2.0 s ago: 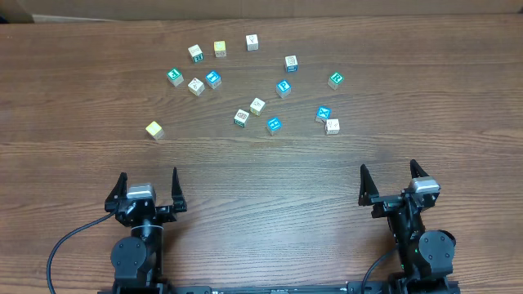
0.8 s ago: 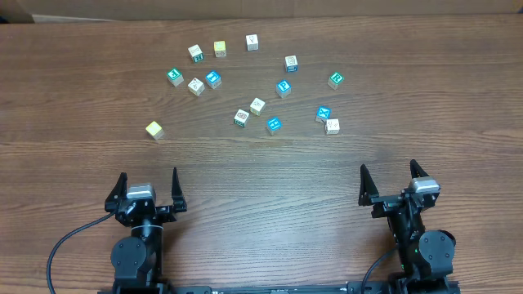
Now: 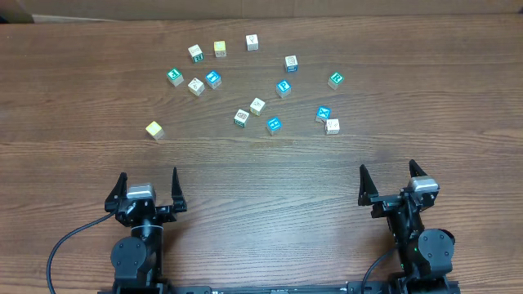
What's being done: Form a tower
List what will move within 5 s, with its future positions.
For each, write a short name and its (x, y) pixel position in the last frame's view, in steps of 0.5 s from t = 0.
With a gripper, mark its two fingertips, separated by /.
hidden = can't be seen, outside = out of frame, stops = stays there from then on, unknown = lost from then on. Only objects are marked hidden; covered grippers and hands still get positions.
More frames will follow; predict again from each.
robot's left gripper: (126, 174)/(171, 170) (126, 174)/(171, 170) (126, 174)/(171, 170) (107, 165)/(161, 163) (120, 105)/(174, 113) (177, 98)/(185, 99) (225, 109)/(242, 112) (258, 121)/(281, 123) (258, 126)/(289, 122) (264, 123)/(287, 120) (265, 125)/(283, 124)

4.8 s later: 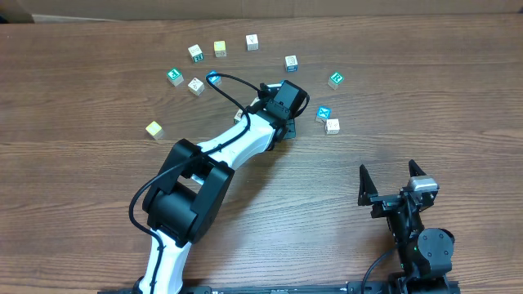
robot's left gripper: (267, 125)/(282, 123) (268, 121)/(284, 120) (268, 122)/(281, 121) (262, 123)/(275, 122) (267, 125)/(295, 122) (264, 125)/(289, 120) (266, 128)/(285, 124) (266, 131)/(280, 128) (266, 128)/(284, 126) (268, 128)/(282, 126) (269, 129)/(280, 128)

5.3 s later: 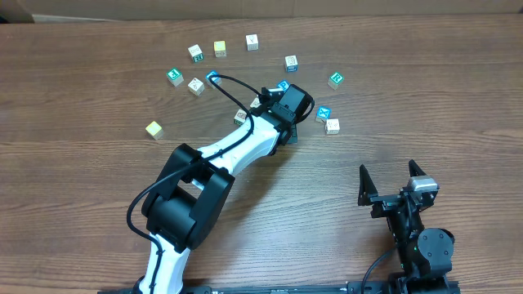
robot's left gripper: (269, 130)/(278, 129) (261, 132)/(273, 131) (252, 129)/(271, 128) (261, 133)/(280, 134) (264, 142)/(278, 141) (266, 136)/(280, 135) (269, 135)/(277, 134) (259, 141)/(268, 141) (249, 150)/(257, 148) (252, 147)/(259, 146) (245, 142)/(252, 141)

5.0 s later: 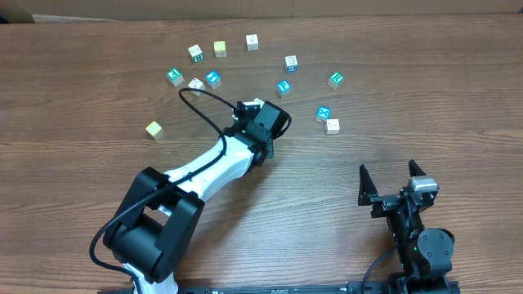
robot's left gripper: (245, 142)/(252, 141) (249, 143)/(255, 143) (249, 144)/(256, 143) (247, 143)/(254, 143) (244, 144)/(255, 143) (239, 144)/(259, 142) (228, 98)/(261, 98) (231, 112)/(256, 117) (232, 113)/(249, 116) (235, 110)/(252, 114) (235, 112)/(254, 117)

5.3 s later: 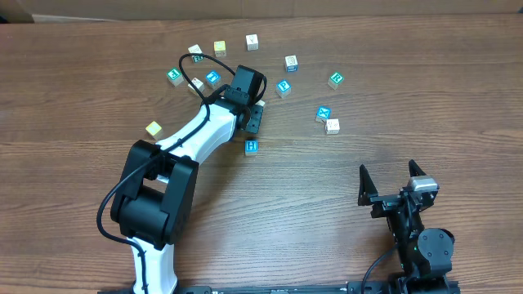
robot's left gripper: (235, 113)/(253, 117) (239, 116)/(248, 118) (237, 115)/(248, 118) (237, 115)/(248, 117) (238, 114)/(248, 117) (239, 116)/(246, 117) (231, 109)/(239, 109) (242, 130)/(249, 129) (242, 139)/(249, 139) stops

